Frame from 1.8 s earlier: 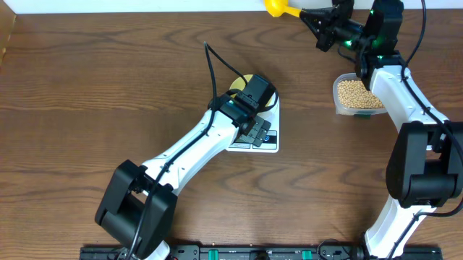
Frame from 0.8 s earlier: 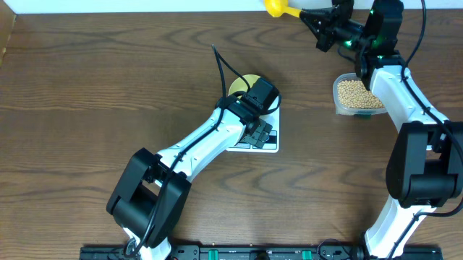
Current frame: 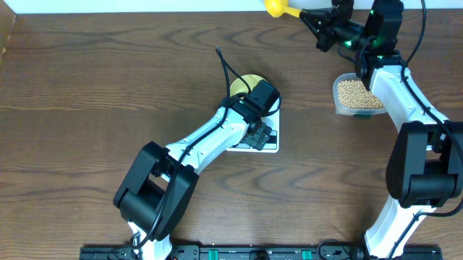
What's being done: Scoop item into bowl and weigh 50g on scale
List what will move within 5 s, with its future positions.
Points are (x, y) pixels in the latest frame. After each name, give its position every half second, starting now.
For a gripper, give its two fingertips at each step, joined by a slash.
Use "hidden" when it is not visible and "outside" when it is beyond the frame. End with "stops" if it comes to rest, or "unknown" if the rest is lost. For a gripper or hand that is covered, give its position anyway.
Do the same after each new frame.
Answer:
robot's left gripper: (228, 121)/(257, 137) (228, 122)/(257, 138) (228, 122)/(257, 138) (228, 122)/(257, 138) (229, 121)/(257, 137) (230, 121)/(258, 137) (228, 123)/(256, 139) (228, 111)/(259, 127) (234, 111)/(264, 130) (238, 97)/(269, 120) (222, 95)/(254, 116)

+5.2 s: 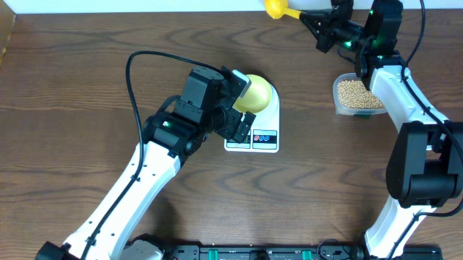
yellow plastic scoop: (282, 9) (282, 9) (283, 9) (284, 8) (285, 7) (297, 5) (328, 1) hidden hidden hidden hidden
robot's left gripper: (222, 96)/(253, 117) (219, 98)/(251, 117) (219, 97)/(251, 117) (216, 98)/(247, 120) (200, 94)/(233, 117) stops
robot's right gripper: (301, 16)/(301, 16) (301, 16)/(301, 16) (303, 15)/(303, 15) (303, 13)/(303, 13) (304, 13)/(304, 13) (305, 9)/(305, 9) outside outside outside outside outside

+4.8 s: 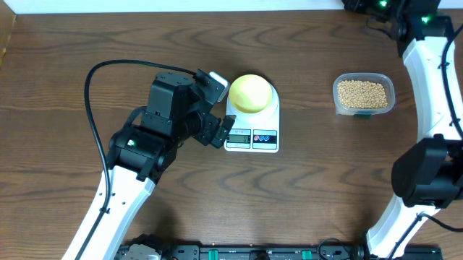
yellow plastic scoop: hidden (339, 11) (355, 42) (367, 56) (370, 61) (368, 70) (368, 82) (369, 90) (367, 92) stops
robot's right gripper: outside (351, 10)/(351, 10) (365, 38)/(365, 38) (375, 50)/(375, 50) (376, 53)/(376, 53) (374, 58)/(374, 58) (371, 78)/(371, 78) (370, 82)/(370, 82) (362, 86)/(362, 86) (366, 89)/(366, 89) (369, 96)/(369, 96)

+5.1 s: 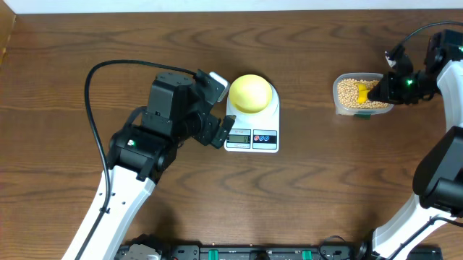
yellow plastic scoop: (365, 93) (368, 93) (372, 92) (374, 89) (375, 84) (374, 79) (367, 72) (355, 66) (329, 67) (300, 72) (271, 77)
robot's right gripper: (370, 96)/(370, 96) (379, 98)/(379, 98) (385, 94)/(385, 94) (391, 94)/(391, 94) (397, 91)/(397, 91) (396, 87)/(396, 87) (395, 79)/(395, 79) (381, 75)/(381, 75) (349, 73)/(349, 73) (324, 76)/(324, 76) (295, 79)/(295, 79)

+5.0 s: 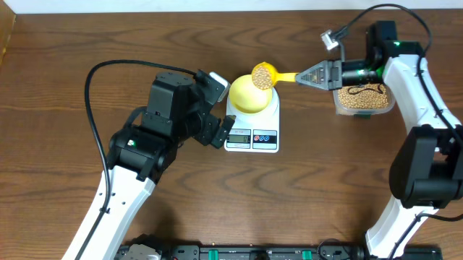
yellow plastic scoop: (271, 77) (263, 78) (262, 79) (264, 77) (261, 78) (260, 78) (258, 78) (251, 80) (256, 44) hidden (395, 23)
robot's right gripper: (295, 79)/(295, 79) (287, 80)/(287, 80) (284, 80)/(284, 80) (283, 78)/(283, 78) (281, 79)/(281, 79) (281, 79)/(281, 79) (281, 79)/(281, 79) (272, 83)/(272, 83) (289, 35)/(289, 35) (360, 23)/(360, 23) (384, 46)/(384, 46)

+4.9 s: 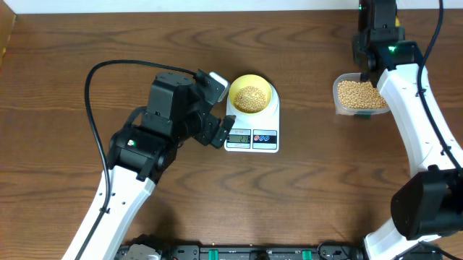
yellow plastic scoop: (395, 23) hidden hidden (369, 100) hidden hidden hidden hidden (364, 92) (367, 93) (370, 93)
robot's right gripper: (383, 41)/(383, 41) (382, 66)/(382, 66) (373, 77)/(373, 77) (370, 92)/(370, 92) (367, 97)/(367, 97) (363, 99)/(363, 99) (355, 100)/(355, 100) (359, 99)/(359, 99) (368, 99)/(368, 99) (368, 107)/(368, 107) (373, 104)/(373, 104)

